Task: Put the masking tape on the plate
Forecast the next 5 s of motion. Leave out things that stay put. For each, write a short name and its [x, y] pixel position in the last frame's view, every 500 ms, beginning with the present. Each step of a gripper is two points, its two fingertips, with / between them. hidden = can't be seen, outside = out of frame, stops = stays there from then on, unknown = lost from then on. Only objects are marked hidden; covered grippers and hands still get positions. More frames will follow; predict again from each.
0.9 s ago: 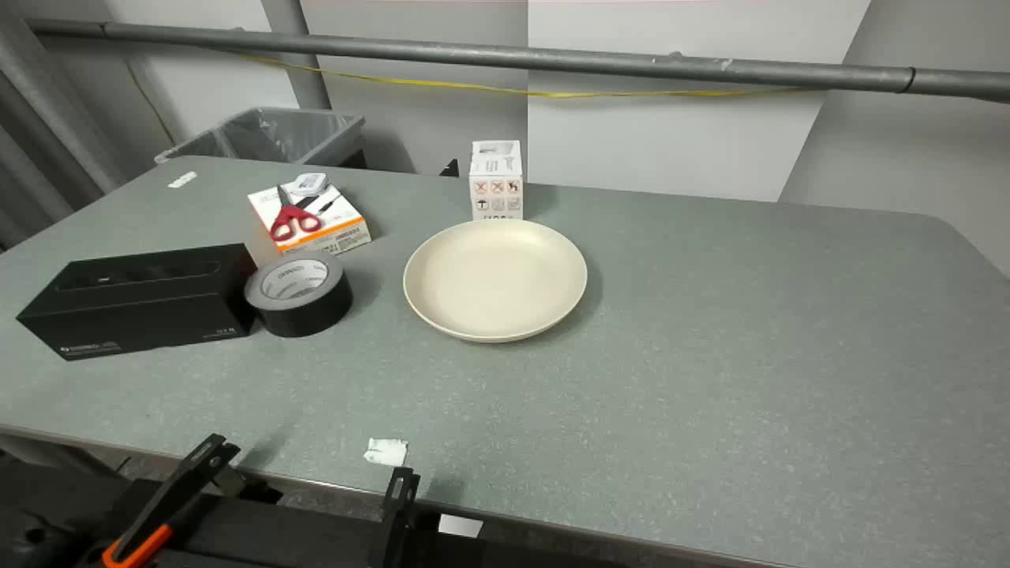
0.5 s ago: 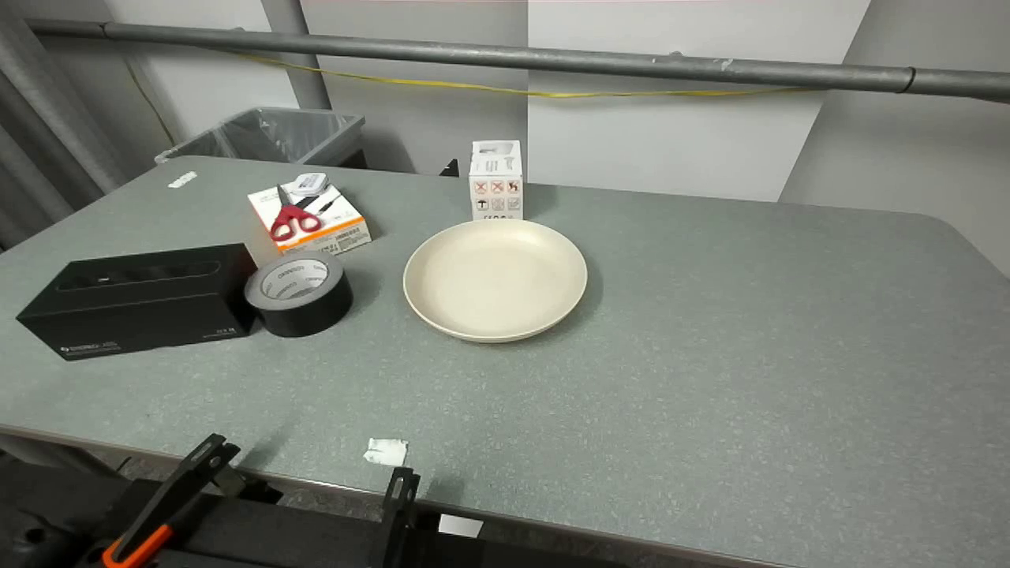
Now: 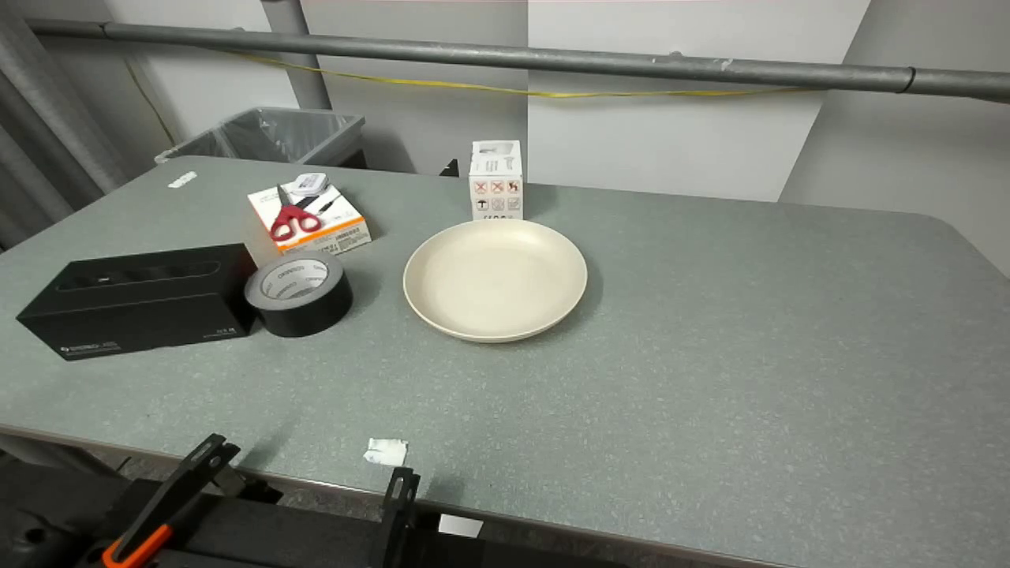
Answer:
black tape roll: [298, 293] [298, 293] [298, 293] [298, 293] [298, 293] [298, 293] [335, 274] [403, 238] [472, 236] [490, 262] [491, 263]
beige plate: [496, 281] [496, 281] [496, 281] [496, 281] [496, 281] [496, 281] [503, 281] [518, 281] stops
robot gripper: outside [237, 136]/[331, 144] [247, 159]/[336, 168] [269, 216]/[345, 226] [291, 265]/[351, 277] [306, 283]/[352, 298] [351, 274]/[382, 290] [423, 241]/[440, 256] [491, 243]/[504, 258] [506, 271]/[517, 287] [496, 259]/[527, 285]

